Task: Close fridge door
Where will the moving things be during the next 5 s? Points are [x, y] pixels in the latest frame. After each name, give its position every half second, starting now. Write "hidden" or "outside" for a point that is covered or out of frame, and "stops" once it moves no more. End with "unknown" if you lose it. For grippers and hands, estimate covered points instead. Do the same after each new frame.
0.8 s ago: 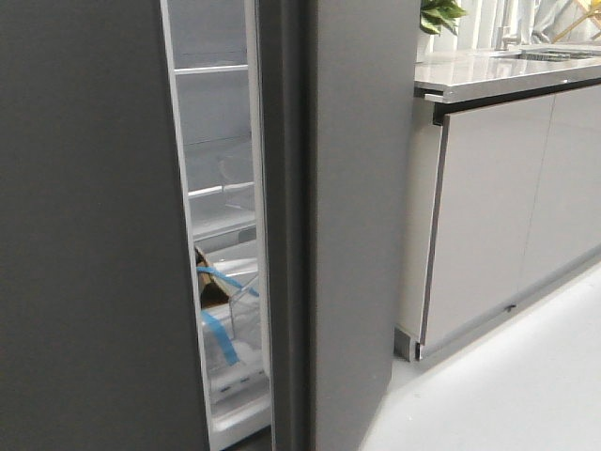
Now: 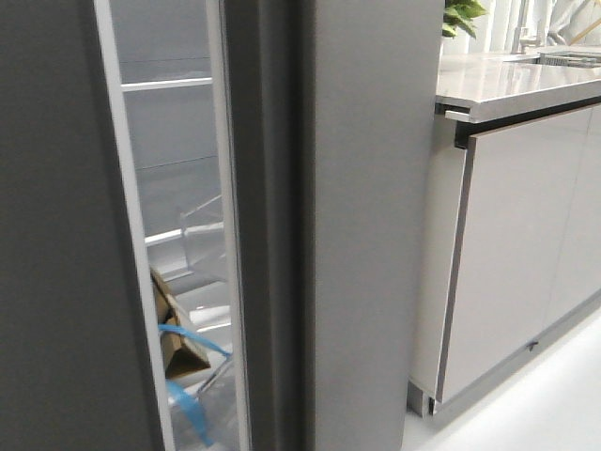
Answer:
gray fridge door: [325, 220] [317, 218] [308, 217] [304, 216] [302, 216] [302, 216] [302, 216] [302, 216] [302, 216] [301, 216] [287, 216]

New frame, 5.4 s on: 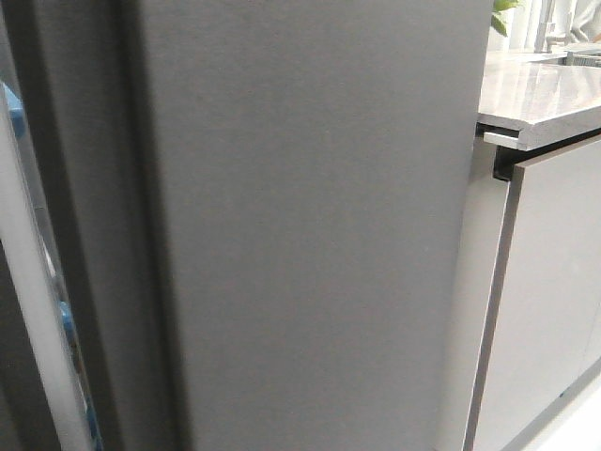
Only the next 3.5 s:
gray fridge door: [256, 214] [239, 216] [236, 216] stops

